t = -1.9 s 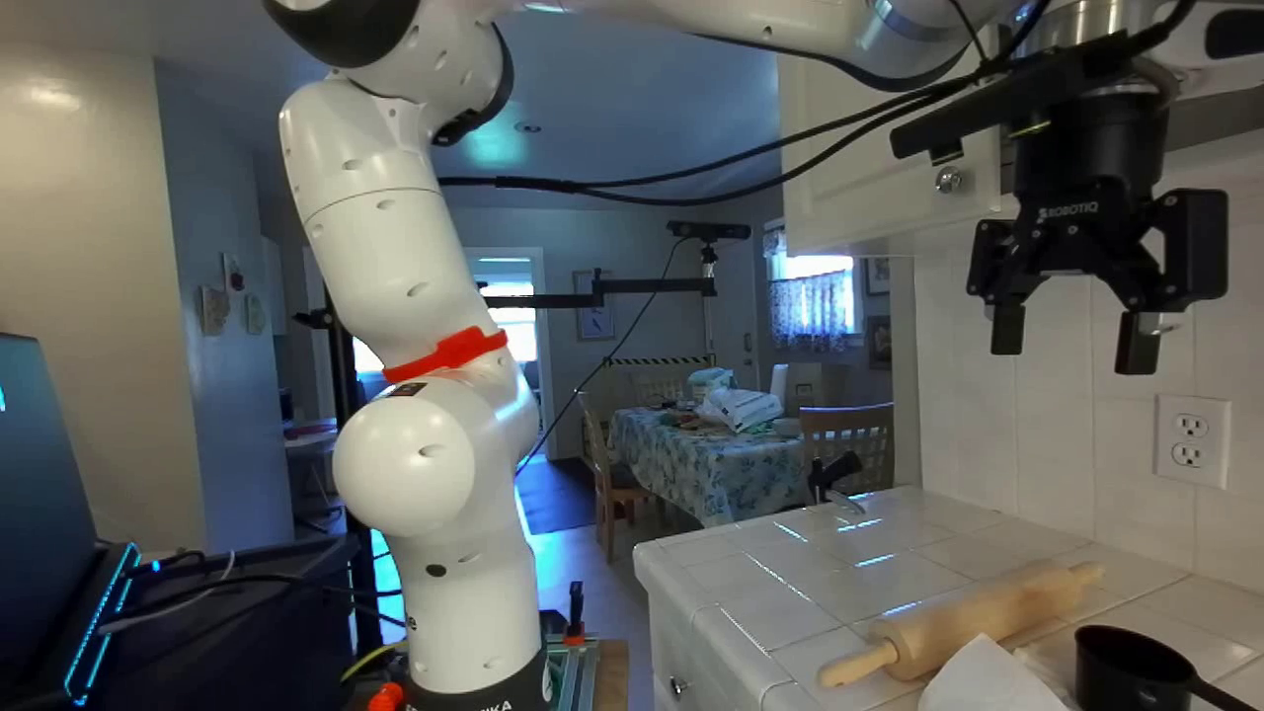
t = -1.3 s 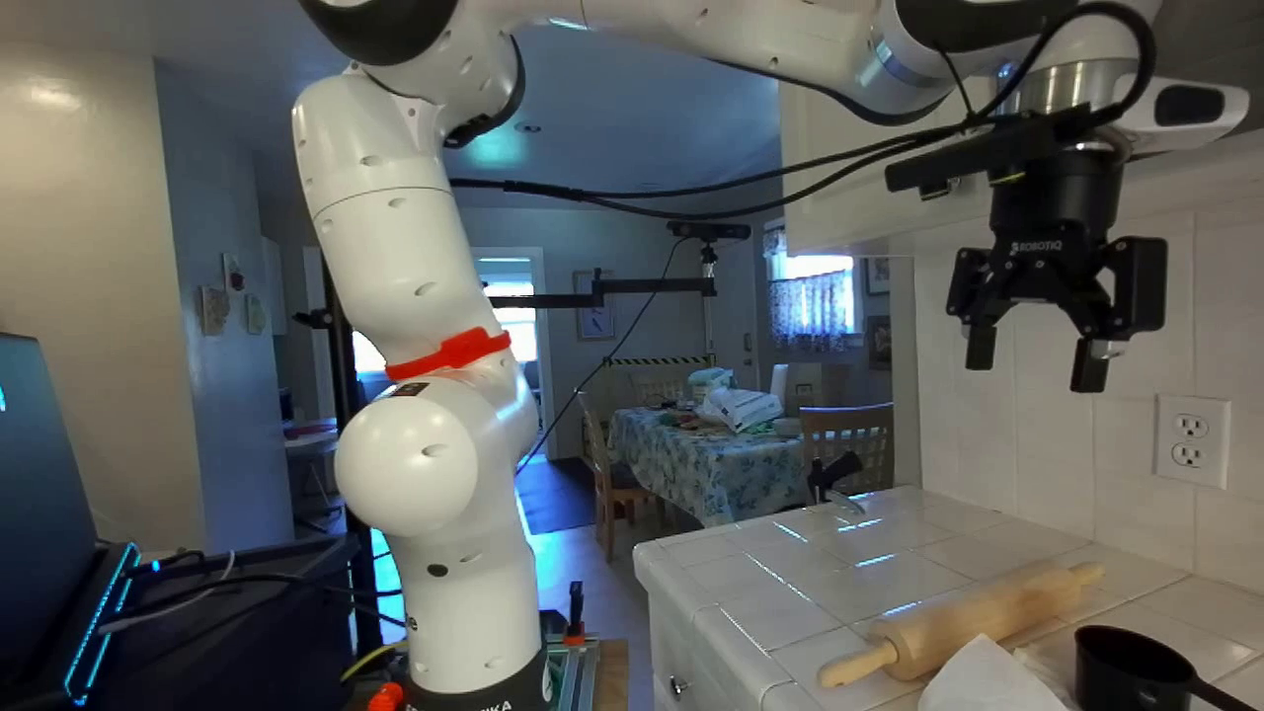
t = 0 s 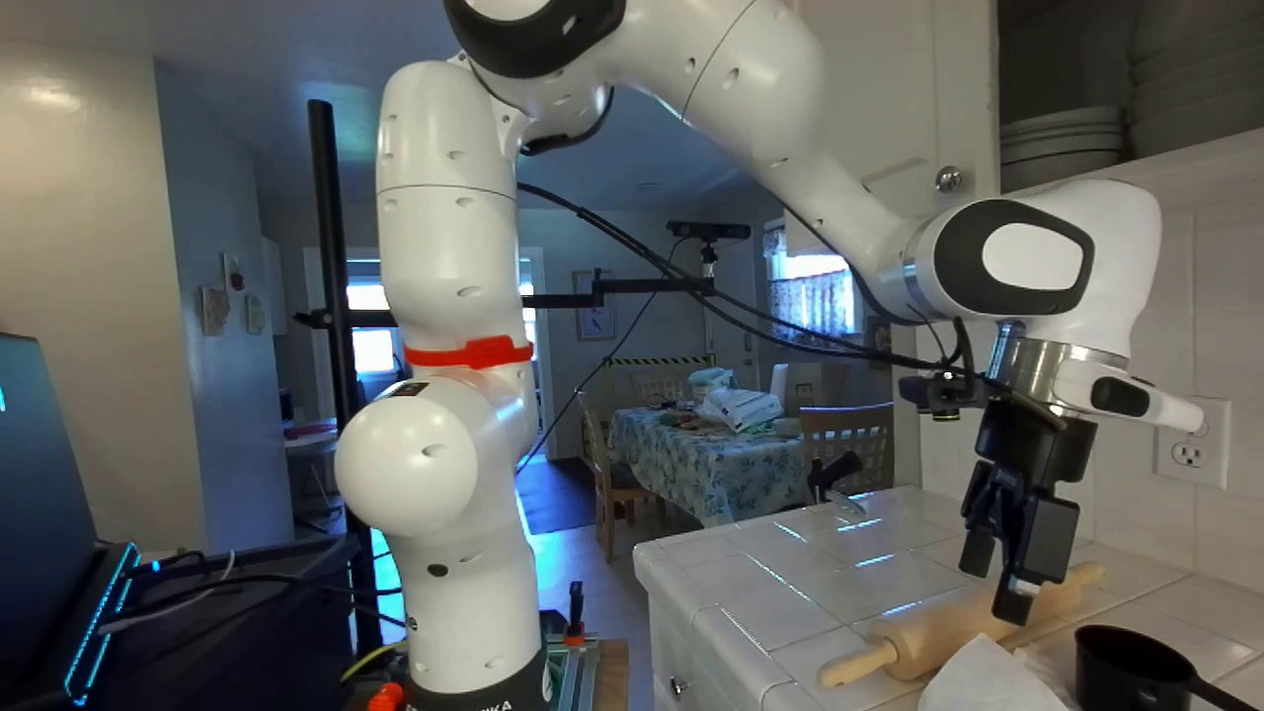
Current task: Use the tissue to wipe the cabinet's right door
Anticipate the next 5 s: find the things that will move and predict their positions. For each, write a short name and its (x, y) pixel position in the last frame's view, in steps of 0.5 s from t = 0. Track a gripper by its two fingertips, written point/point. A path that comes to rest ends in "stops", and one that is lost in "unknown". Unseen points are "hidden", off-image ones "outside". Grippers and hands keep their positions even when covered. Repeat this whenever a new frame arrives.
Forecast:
white tissue: (993, 693) (993, 693) (993, 693) (993, 695) (992, 697) (992, 699) (964, 696) (923, 674) (915, 648) (957, 624) (997, 591)
black measuring cup: (1144, 675) (1144, 675) (1144, 675) (1144, 675) (1144, 675) (1144, 675) (1130, 674) (1084, 676) (1054, 680) (1047, 684) (1045, 685)
crumpled plastic wrapper: (1041, 689) (1041, 689) (1041, 689) (1041, 689) (1041, 689) (1041, 689) (1021, 691) (980, 694) (969, 687) (998, 672) (1013, 667)
gripper: (1009, 619)/(973, 576) (1000, 627)/(969, 585) (968, 644)/(959, 612) (967, 655)/(980, 638) (976, 667)/(996, 654) (980, 689)/(987, 684) (976, 699)/(976, 699) (912, 649)/(913, 649) (901, 613)/(902, 613) (934, 589)/(934, 588) (971, 557)/(971, 557)

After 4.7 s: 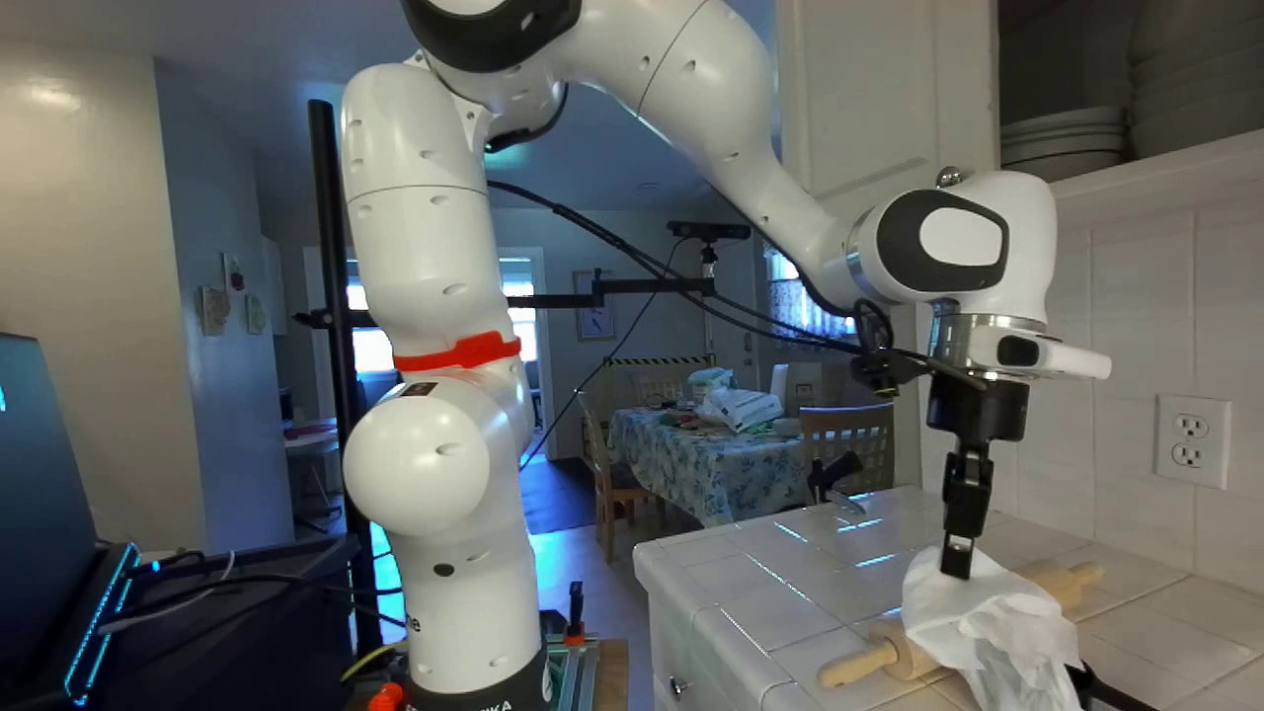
white tissue: (986, 612) (1008, 573) (1005, 552) (986, 519) (955, 528) (932, 522) (934, 370) (942, 182) (875, 35) (964, 4) (972, 4)
gripper: (956, 575)/(956, 575) (981, 543)/(980, 542) (984, 523)/(982, 522) (963, 493)/(962, 492) (925, 503)/(925, 502) (895, 493)/(896, 493) (897, 408)/(899, 408) (905, 209)/(908, 211) outside outside outside

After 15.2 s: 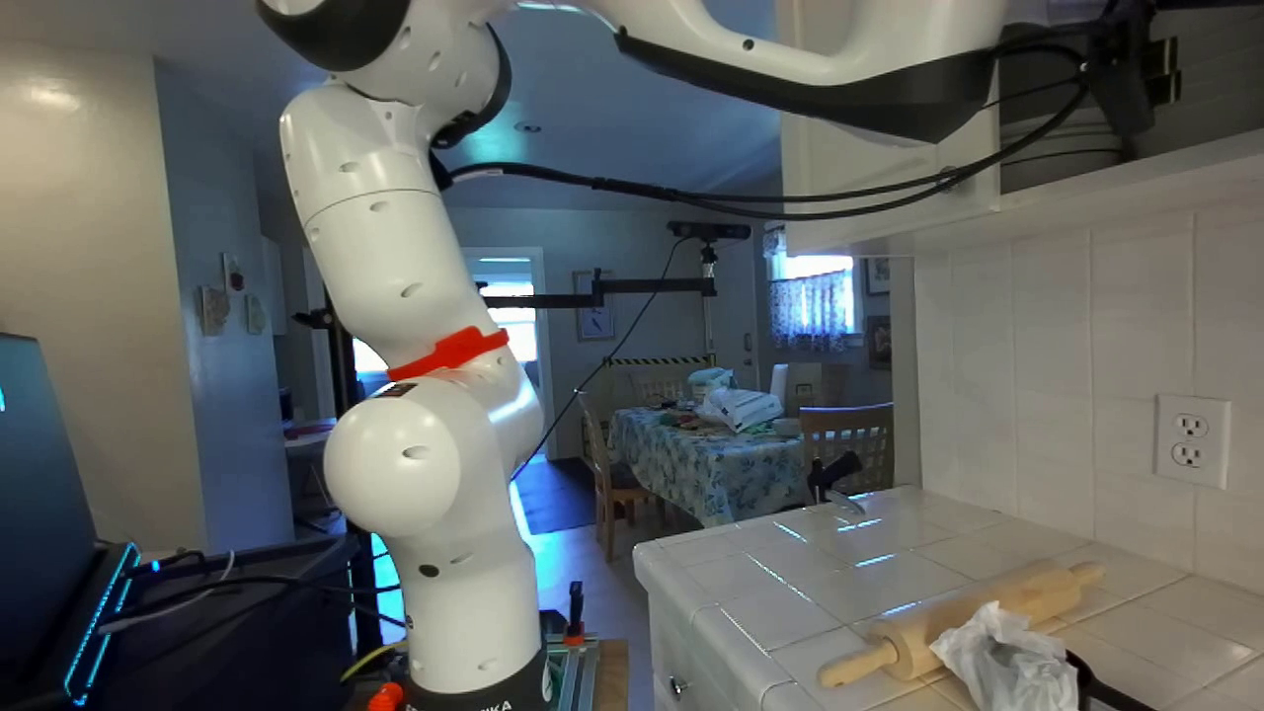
white tissue: hidden hidden hidden hidden (1236, 247) (1246, 251) (1255, 289) (1208, 392) (1125, 471) (1157, 512) (1179, 542)
gripper: outside outside outside outside (1249, 221)/(1247, 222) (1251, 245)/(1250, 246) outside (1194, 377)/(1192, 376) (1091, 462)/(1091, 461) (1123, 491)/(1123, 490) (1166, 516)/(1165, 514)

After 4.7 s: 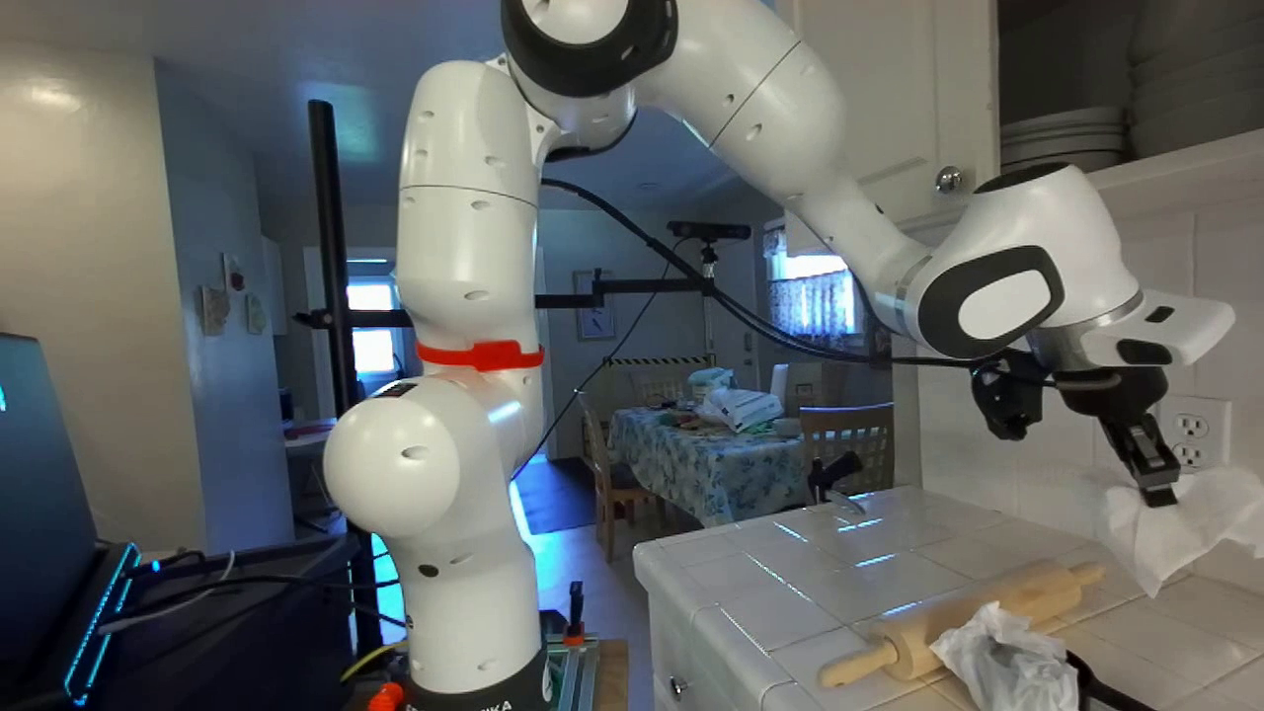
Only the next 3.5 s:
white tissue: (1183, 523) (1177, 552) (1170, 587) (1160, 629) (1152, 651) stops
gripper: (1160, 501)/(1159, 500) (1156, 523)/(1155, 522) (1155, 567)/(1154, 566) (1141, 613)/(1140, 612) (1137, 647)/(1131, 637) (1136, 613)/(1100, 572) (1101, 552)/(1039, 514) (1066, 491)/(1005, 466)

